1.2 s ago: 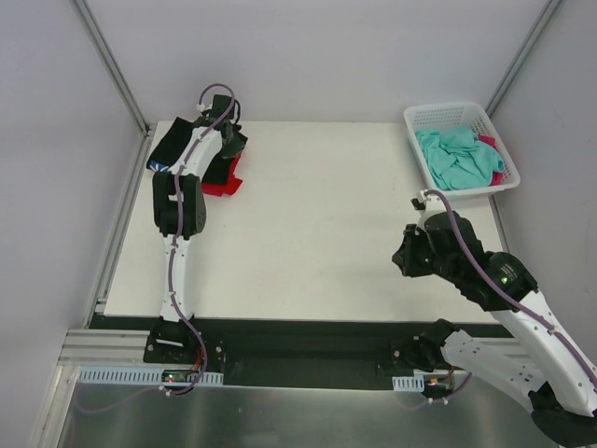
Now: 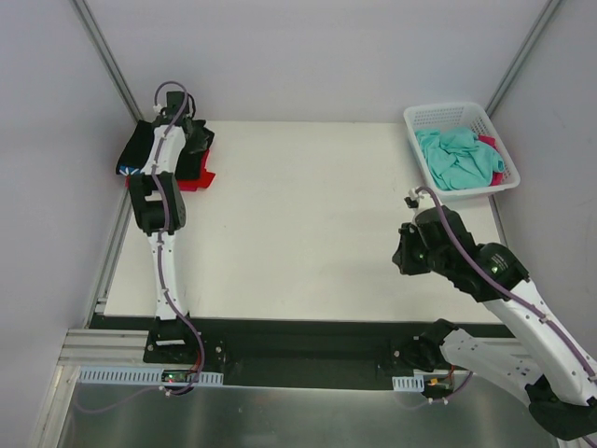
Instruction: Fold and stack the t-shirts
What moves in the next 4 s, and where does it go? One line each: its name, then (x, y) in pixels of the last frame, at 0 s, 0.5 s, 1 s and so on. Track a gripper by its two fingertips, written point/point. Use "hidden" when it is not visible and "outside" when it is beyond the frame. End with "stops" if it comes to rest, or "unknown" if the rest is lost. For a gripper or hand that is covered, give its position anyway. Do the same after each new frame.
robot's left gripper: (204, 147)/(205, 146) (194, 126)/(197, 124) (180, 186)/(182, 185) (179, 179)/(181, 177) (181, 169)/(183, 167) (239, 188)/(272, 177) (240, 240)/(273, 232) (248, 242)/(281, 233) (258, 245)/(291, 237)
robot's right gripper: (395, 258)/(395, 258) (391, 257)/(391, 257) (391, 259)/(391, 259) (397, 260)/(397, 260) (398, 258)/(400, 258) (368, 244)/(403, 241) (377, 232)/(413, 233) (378, 242)/(413, 243) (379, 241)/(415, 244)

